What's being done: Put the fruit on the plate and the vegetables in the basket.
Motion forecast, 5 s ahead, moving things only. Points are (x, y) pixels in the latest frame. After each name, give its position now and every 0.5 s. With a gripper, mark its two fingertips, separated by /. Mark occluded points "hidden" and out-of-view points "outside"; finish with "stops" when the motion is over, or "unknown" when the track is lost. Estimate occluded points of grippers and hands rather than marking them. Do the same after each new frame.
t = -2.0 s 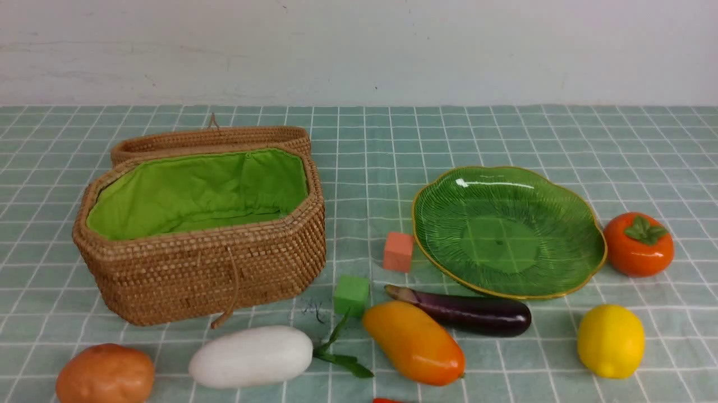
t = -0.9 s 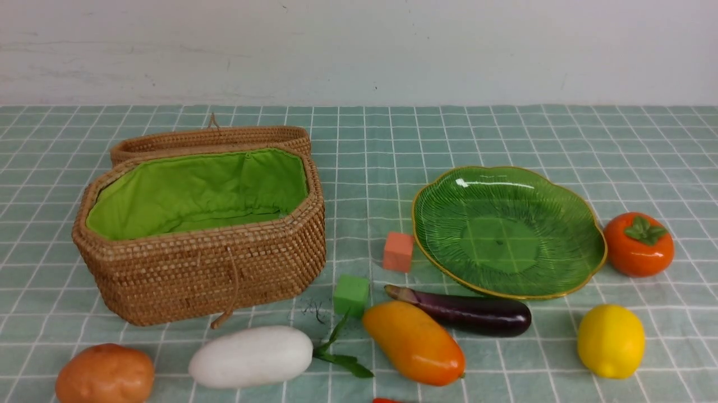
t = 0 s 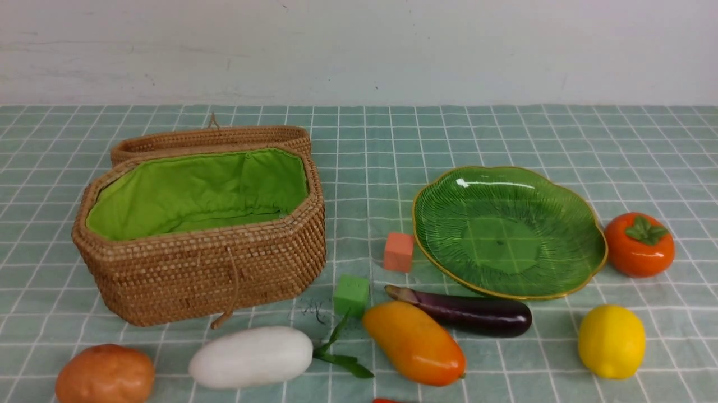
yellow lemon: (611, 341) (611, 341) (611, 341) (611, 341) (611, 341) (611, 341) (611, 341) (620, 341) (643, 319) (669, 291) (633, 212)
robot's right gripper: outside outside outside outside (685, 351)/outside (650, 356)/(711, 360) (618, 316)/(688, 339) (590, 343)/(653, 362) (598, 343)/(659, 356) (630, 286)/(696, 299) (618, 199)/(681, 209)

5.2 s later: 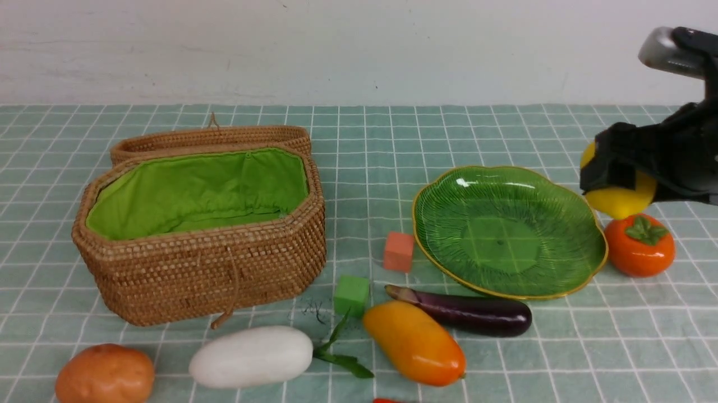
yellow lemon: (618, 180) (563, 203) (518, 221) (519, 221) (519, 222) (519, 221) (518, 221) (520, 221) (520, 221) (511, 219) (512, 221)
orange-red persimmon: (638, 244) (638, 244) (638, 244) (638, 244) (638, 244) (638, 244) (638, 244) (639, 244) (639, 244) (631, 240) (621, 185)
robot's right gripper: (584, 181)/(642, 190) (510, 180)/(554, 188) (495, 209)/(544, 222) (523, 189)/(572, 197) (617, 225)/(676, 236) outside outside outside (659, 217)/(689, 252) (622, 230)/(645, 257) (636, 163)/(661, 187)

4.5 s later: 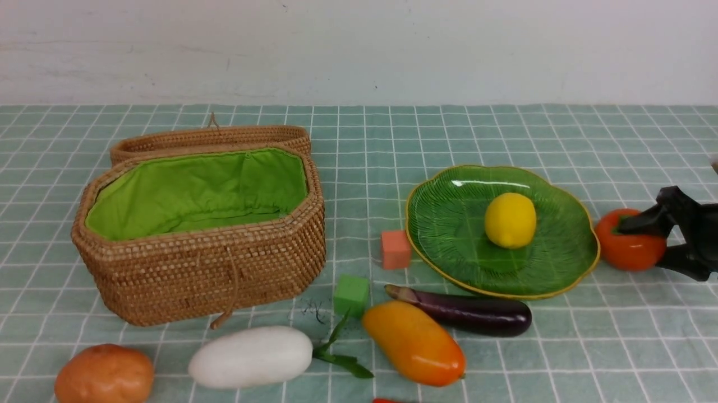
yellow lemon: (510, 219) (512, 221) (463, 194) (476, 205) (480, 200) stops
orange-red persimmon: (630, 240) (621, 181) (543, 210) (537, 239) (549, 241) (557, 239) (551, 241) stops
robot's right gripper: (623, 229)/(646, 256) (629, 162)/(654, 185) (524, 204)/(554, 218) (523, 193)/(558, 205) (610, 172)/(633, 173) (662, 219)/(669, 216) (655, 304)/(655, 304) (650, 299)/(651, 299) (649, 302)/(650, 301) (689, 301)/(692, 298) outside

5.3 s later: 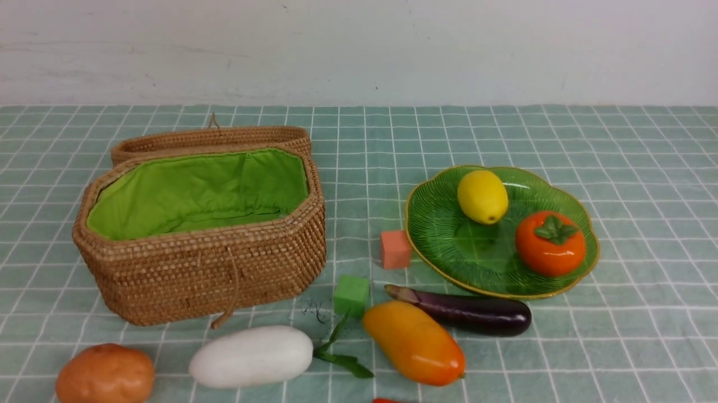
robot's left gripper: outside outside outside outside outside outside outside outside outside (47, 257)/(74, 248) (1, 352)/(64, 326)

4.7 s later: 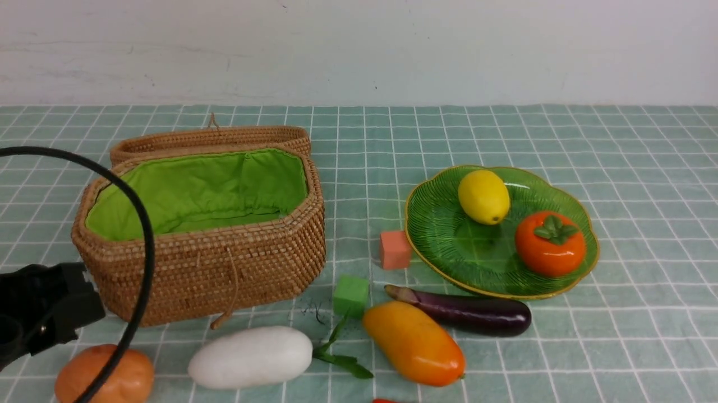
brown potato: (105, 377) (105, 377) (101, 378) (96, 380) (92, 384) (77, 387) (47, 335) (86, 209) (157, 156) (209, 228) hidden
robot's left gripper: (66, 322)/(97, 307) (6, 399)/(89, 349) (49, 394)/(115, 345) (53, 396)/(116, 356) (49, 401)/(115, 363) (33, 397)/(101, 361) outside/(67, 292) (44, 210)/(101, 172) (127, 164)/(169, 126) (125, 173)/(178, 130) (143, 266)/(196, 249)

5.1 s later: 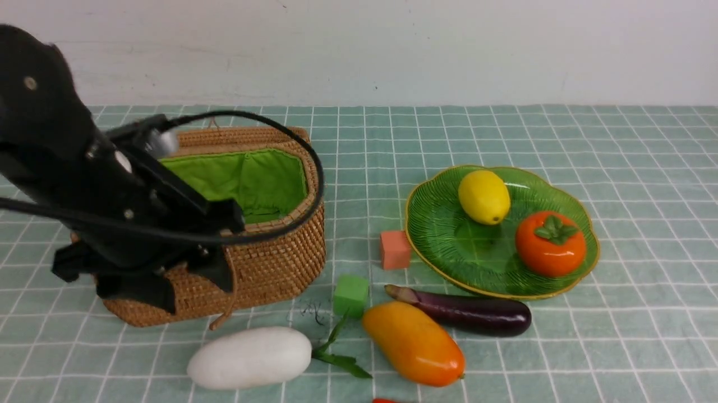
white radish with green leaves: (259, 356) (259, 356) (259, 356) (259, 361) (255, 369) (248, 308) (212, 156) (209, 168) (217, 229) hidden hidden
robot's left gripper: (172, 294)/(223, 280) (204, 306)/(245, 327) (251, 305)/(255, 352) (257, 340)/(263, 398) (251, 375)/outside (245, 308)/(251, 358) (191, 136)/(215, 181) (214, 175)/(238, 210) (189, 183)/(226, 225) (200, 190)/(231, 232) (387, 326)/(395, 396)

